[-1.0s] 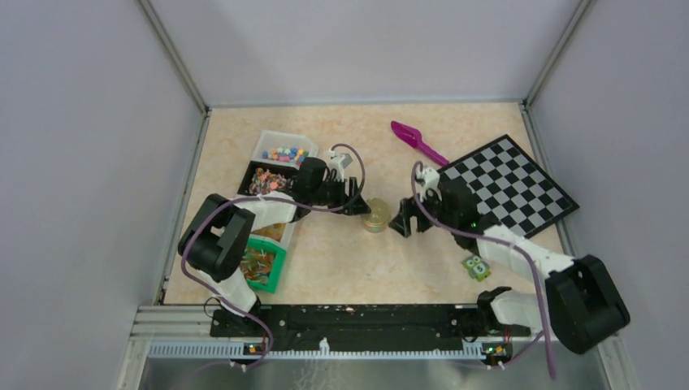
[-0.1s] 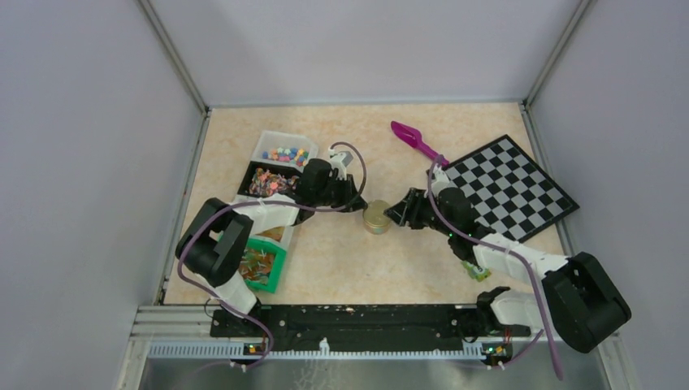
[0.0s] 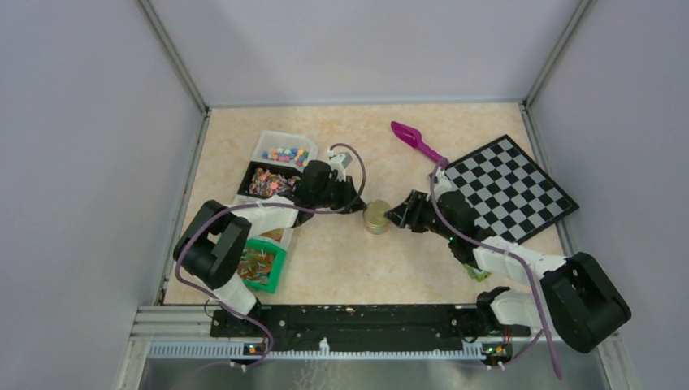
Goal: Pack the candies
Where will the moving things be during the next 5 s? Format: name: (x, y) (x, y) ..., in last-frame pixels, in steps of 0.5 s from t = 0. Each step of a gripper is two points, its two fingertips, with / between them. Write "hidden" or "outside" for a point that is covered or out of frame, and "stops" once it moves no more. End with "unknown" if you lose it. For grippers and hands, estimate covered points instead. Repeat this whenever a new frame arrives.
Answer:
small round candy jar: (377, 217) (373, 215) (367, 217) (366, 217) (366, 217) (364, 218) (361, 219) (359, 220) stops
robot's left gripper: (364, 206)/(365, 206) (343, 213)/(363, 217) (349, 192)/(368, 211) (364, 202)/(374, 226) (364, 205)/(374, 226) (355, 210)/(368, 230) (351, 210)/(370, 224) (351, 210)/(372, 223) (348, 208)/(369, 222) (343, 218)/(365, 233) (342, 200)/(365, 215)
robot's right gripper: (386, 213)/(398, 215) (380, 211)/(388, 215) (383, 209)/(396, 212) (393, 224)/(405, 226) (378, 237)/(393, 227) (377, 239)/(386, 236) (364, 240)/(367, 242) (358, 232)/(360, 235) (371, 221)/(373, 224) (377, 214)/(380, 218) (378, 198)/(385, 202)

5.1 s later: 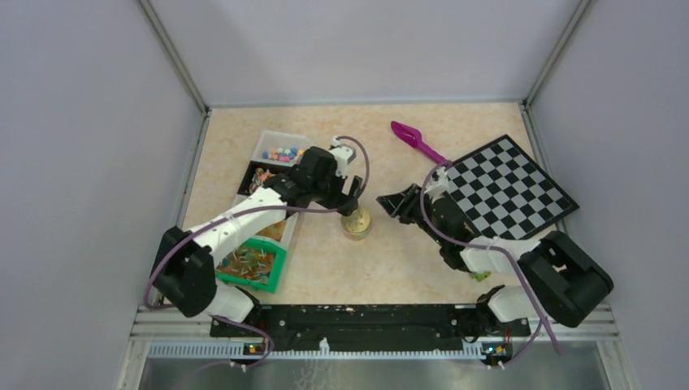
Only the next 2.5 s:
robot's left gripper: (331, 194)/(356, 206) (333, 215)/(349, 220) (339, 212)/(358, 218) (313, 152)/(341, 163) (273, 175)/(300, 190) (274, 177)/(302, 190)
robot's right gripper: (379, 197)/(386, 199) (383, 210)/(390, 210) (397, 214)/(415, 210) (437, 196)/(463, 193) (469, 203)/(497, 198) (459, 204)/(486, 200)

